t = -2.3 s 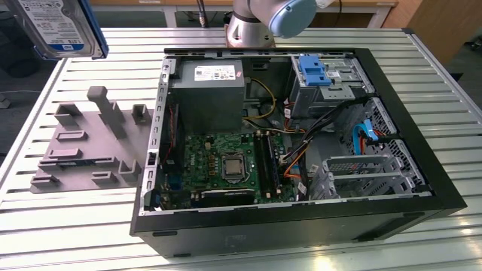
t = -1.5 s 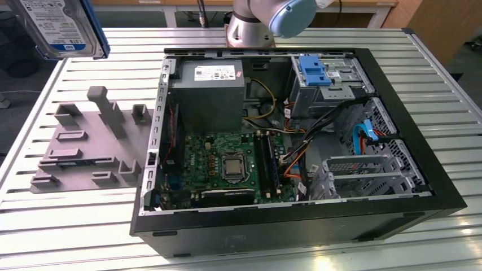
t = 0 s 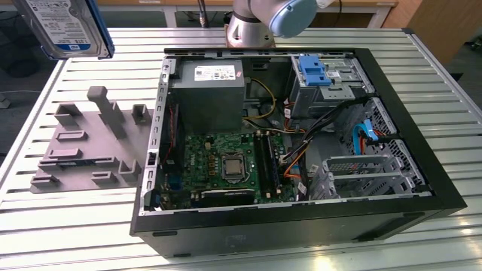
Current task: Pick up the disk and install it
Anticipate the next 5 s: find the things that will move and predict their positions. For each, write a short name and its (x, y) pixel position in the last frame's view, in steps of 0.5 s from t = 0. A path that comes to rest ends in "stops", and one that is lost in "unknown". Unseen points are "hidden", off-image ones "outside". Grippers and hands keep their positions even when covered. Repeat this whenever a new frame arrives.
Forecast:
hard disk drive in blue caddy: (65, 21) (66, 21) (68, 21) (70, 21) (72, 21) (73, 21) (75, 21) (78, 21) (80, 21) (82, 21) (84, 21)

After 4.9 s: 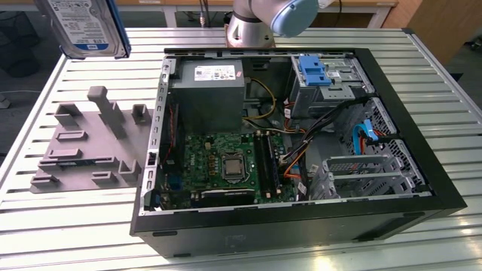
hard disk drive in blue caddy: (84, 21) (86, 21) (88, 21) (89, 21) (88, 20) (88, 19) (88, 18) (90, 18) (93, 18) (97, 18) (99, 18)

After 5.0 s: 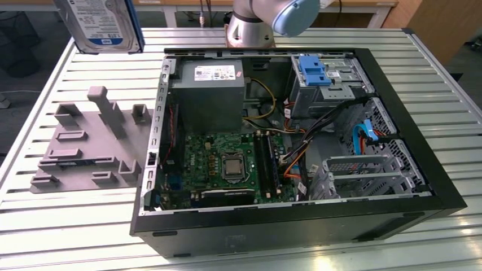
hard disk drive in blue caddy: (99, 18) (103, 18) (106, 18) (109, 18) (112, 18) (115, 18) (118, 18) (121, 18) (124, 18) stops

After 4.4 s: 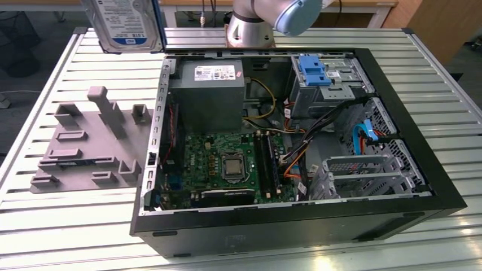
hard disk drive in blue caddy: (125, 18) (126, 18) (127, 18) (129, 18) (130, 18) (132, 18) (134, 18) (135, 18) (137, 18) (139, 18) (142, 18)

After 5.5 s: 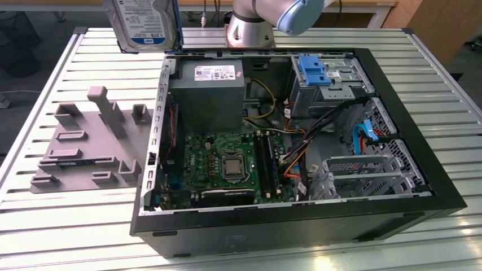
hard disk drive in blue caddy: (144, 18) (146, 18) (148, 18) (150, 18) (151, 18) (152, 18) (154, 18) (156, 18) (158, 18) stops

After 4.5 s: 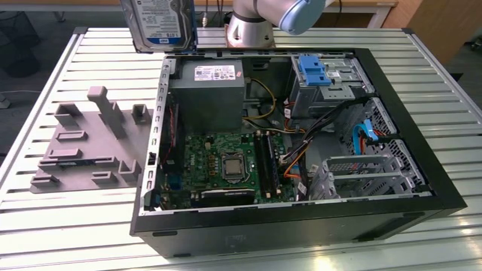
hard disk drive in blue caddy: (160, 18) (160, 18) (160, 18) (161, 18) (163, 18) (164, 18) (165, 18) (166, 18) (166, 18) stops

